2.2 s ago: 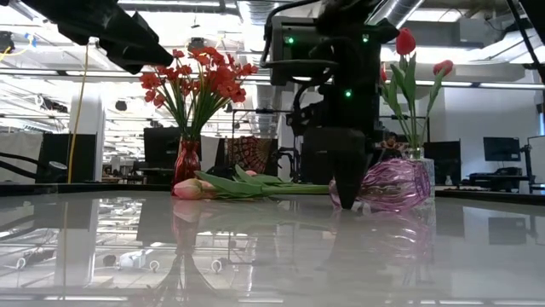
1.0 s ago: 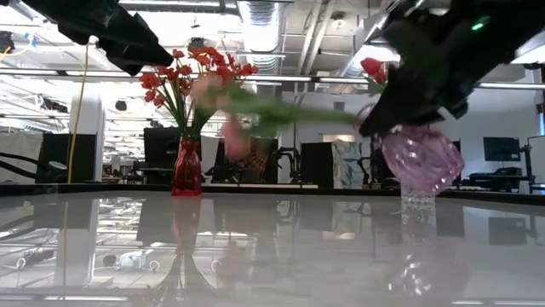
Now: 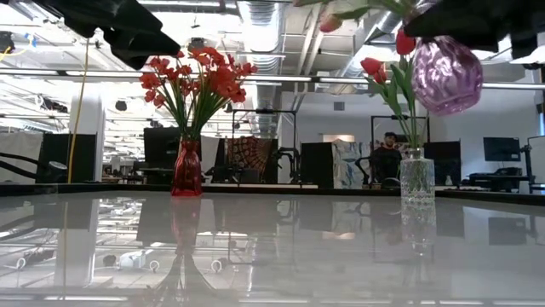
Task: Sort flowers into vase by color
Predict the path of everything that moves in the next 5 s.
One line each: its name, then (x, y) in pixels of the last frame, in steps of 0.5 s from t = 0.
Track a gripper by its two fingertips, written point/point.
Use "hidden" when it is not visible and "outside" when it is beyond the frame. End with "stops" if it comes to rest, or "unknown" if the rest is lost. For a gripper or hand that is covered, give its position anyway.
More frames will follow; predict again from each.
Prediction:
purple glass vase: (444, 67) (445, 63) (445, 60) (460, 55) (466, 53) (459, 55) (450, 57) (451, 54) (455, 47) (458, 55) (454, 56)
pink tulip bouquet: (366, 2) (368, 1) (370, 0) (404, 0) (417, 0) (414, 0) (406, 0) (405, 0) (406, 0) (395, 0) (392, 0)
robot's left gripper: (179, 50)/(163, 32) (205, 39)/(200, 15) (297, 24)/outside (378, 32)/(384, 20) outside outside outside (367, 2)/(367, 2) (300, 7)/(300, 7) (251, 5)/(251, 5) (301, 11)/(301, 6)
robot's right gripper: (408, 25)/(416, 34) (399, 27)/(408, 34) (405, 21)/(414, 29) (420, 11)/(426, 19) (423, 8)/(429, 17) (420, 11)/(427, 19) (408, 18)/(416, 25) (411, 17)/(418, 24) (425, 3)/(430, 13) (421, 23)/(427, 33) (418, 22)/(425, 32)

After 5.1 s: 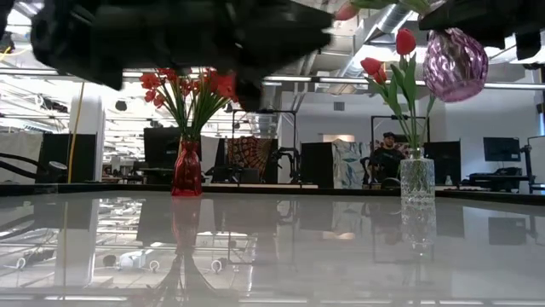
purple glass vase: (454, 56) (454, 64) (462, 63) (457, 62) (454, 63) (453, 64) (454, 66) (451, 79) (447, 97) (443, 112) (440, 127)
pink tulip bouquet: (392, 0) (393, 0) (395, 0) (391, 0) (388, 0) (386, 0) (383, 0) (376, 3) (375, 9) (382, 18) (389, 26)
robot's left gripper: (328, 33)/(329, 21) (425, 69)/(464, 22) (418, 92)/(463, 59) (432, 66)/(473, 22) (433, 81)/(474, 41) (440, 78)/(478, 38) (443, 75)/(471, 45) (440, 84)/(469, 56) (436, 93)/(459, 76) (441, 92)/(452, 85) (439, 92)/(449, 86)
robot's right gripper: (419, 23)/(426, 33) (421, 27)/(428, 39) (427, 21)/(433, 34) (419, 27)/(426, 39) (417, 27)/(424, 39) (415, 28)/(423, 39) (415, 28)/(423, 39) (412, 31)/(424, 45) (411, 56)/(424, 71) (408, 57)/(422, 71) (409, 61)/(423, 74)

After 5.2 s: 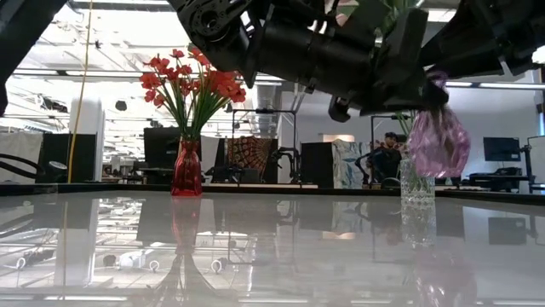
purple glass vase: (439, 133) (428, 150) (425, 156) (425, 159) (430, 164) (442, 167) (450, 167) (451, 165) (453, 166) (448, 158) (434, 159)
pink tulip bouquet: (392, 30) (390, 42) (391, 47) (391, 49) (385, 55) (376, 63) (367, 68) (383, 59) (389, 57) (399, 45) (392, 48)
robot's left gripper: (434, 98)/(444, 94) (426, 116)/(437, 113) (425, 120)/(435, 118) (425, 125)/(436, 122) (425, 128)/(438, 123) (417, 134)/(438, 129) (421, 132)/(435, 131) (429, 129)/(439, 127) (430, 130)/(440, 128) (429, 120)/(438, 117) (419, 122)/(427, 119)
robot's right gripper: (410, 62)/(423, 75) (424, 69)/(432, 80) (465, 46)/(461, 65) (492, 33)/(479, 59) (499, 29)/(484, 57) (499, 29)/(484, 57) (498, 30)/(485, 59) (503, 92)/(491, 104) (495, 143)/(487, 148) (461, 156)/(457, 160) (443, 160)/(441, 163)

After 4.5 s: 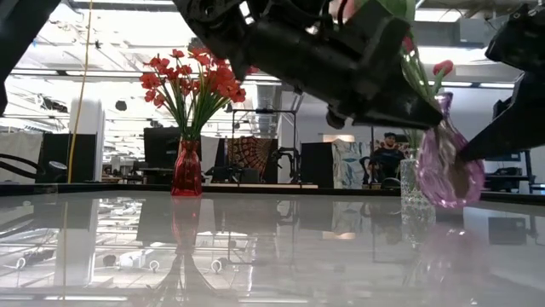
purple glass vase: (448, 158) (434, 159) (428, 165) (424, 165) (413, 167) (393, 173) (398, 169) (412, 168) (427, 168) (419, 167) (412, 166)
pink tulip bouquet: (399, 45) (392, 48) (390, 53) (415, 53) (458, 55) (468, 68) (451, 59) (423, 55) (395, 54) stops
robot's left gripper: (429, 120)/(438, 117) (419, 122)/(427, 119) (414, 130)/(422, 127) (409, 134)/(426, 128) (413, 120)/(429, 113) (402, 141)/(416, 138) (403, 141)/(413, 139) (415, 138)/(426, 133) (416, 136)/(427, 130) (417, 133)/(428, 127) (408, 131)/(418, 125)
robot's right gripper: (461, 156)/(457, 160) (443, 160)/(441, 163) (431, 160)/(431, 163) (429, 159)/(430, 163) (427, 158)/(428, 162) (423, 144)/(422, 152) (409, 132)/(411, 138) (407, 113)/(413, 125) (418, 105)/(421, 119) (452, 120)/(453, 132) (451, 153)/(450, 158)

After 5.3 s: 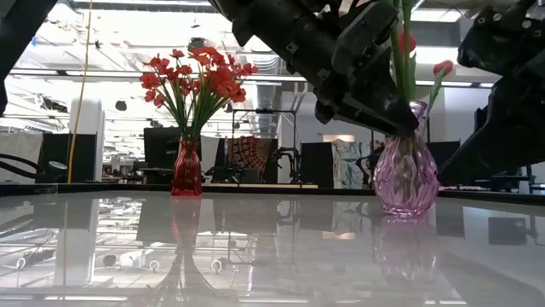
robot's left gripper: (404, 130)/(414, 124) (406, 129)/(416, 123) (402, 130)/(413, 126) (400, 133)/(415, 126) (392, 141)/(404, 137) (384, 148)/(394, 144) (371, 120)/(381, 112) (355, 116)/(362, 109) (304, 50)/(308, 33) (258, 1)/outside (203, 21)/(201, 6)
robot's right gripper: (436, 178)/(437, 176) (436, 157)/(436, 159) (438, 155)/(438, 158) (439, 155)/(438, 157) (439, 156)/(437, 157) (437, 156)/(435, 157) (437, 156)/(435, 157) (437, 156)/(435, 157) (464, 141)/(455, 146) (490, 61)/(472, 85) (483, 32)/(469, 55)

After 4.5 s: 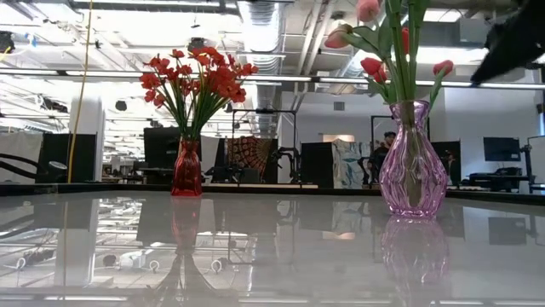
robot's left gripper: (258, 1)/outside (203, 21)/(201, 6) (180, 72)/(178, 63) (175, 63)/(172, 55) (171, 77)/(168, 71) (170, 74)/(167, 67) (168, 80)/(164, 73) (168, 80)/(165, 74) (167, 97)/(166, 91) (147, 146)/(145, 143) (148, 112)/(144, 109)
robot's right gripper: (490, 61)/(472, 85) (483, 32)/(469, 55) (468, 35)/(462, 48) (462, 83)/(462, 84) (461, 95)/(461, 96) (446, 89)/(445, 90) (444, 92)/(444, 93) (440, 82)/(439, 83) (432, 94)/(430, 97) stops

